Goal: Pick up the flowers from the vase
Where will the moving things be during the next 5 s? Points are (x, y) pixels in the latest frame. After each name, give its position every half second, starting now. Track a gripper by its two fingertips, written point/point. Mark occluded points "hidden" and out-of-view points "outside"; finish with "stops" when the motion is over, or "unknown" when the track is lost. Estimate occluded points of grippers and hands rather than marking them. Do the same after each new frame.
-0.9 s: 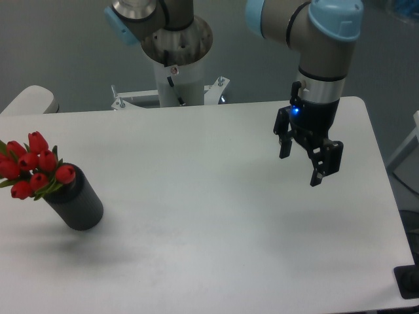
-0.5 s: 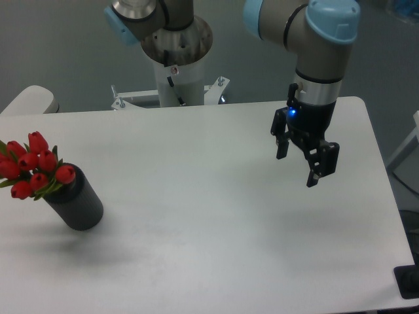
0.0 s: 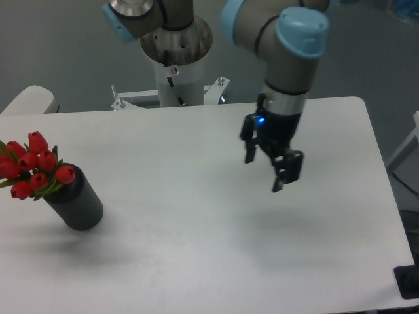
red tulip bouquet: (37, 171) (37, 171) (37, 171) (37, 171) (37, 171) (37, 171) (37, 171) (32, 171) (28, 172) (24, 170) (23, 169)
gripper: (282, 186)/(255, 160) (224, 195)/(196, 169) (193, 195)/(165, 168) (146, 190)/(121, 160) (109, 183)/(88, 150) (79, 184)/(61, 149) (58, 186)/(42, 149) (49, 187)/(35, 151) (46, 193)/(33, 157) (39, 188)/(32, 170) (37, 187)/(32, 174)

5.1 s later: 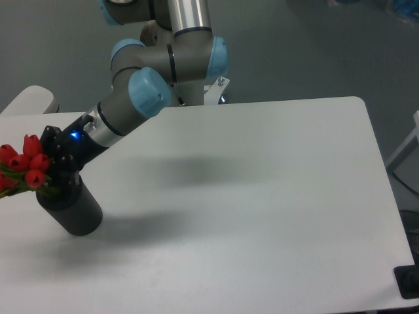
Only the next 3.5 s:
red tulip bouquet: (23, 169) (22, 159) (21, 139) (20, 113) (59, 116) (155, 157) (251, 195) (256, 199)
gripper: (36, 186)/(31, 174) (33, 181)/(27, 169) (25, 161)/(17, 149) (14, 134)/(3, 119) (38, 122)/(25, 107) (192, 185)/(177, 173) (263, 213)/(248, 203) (271, 217)/(256, 209)

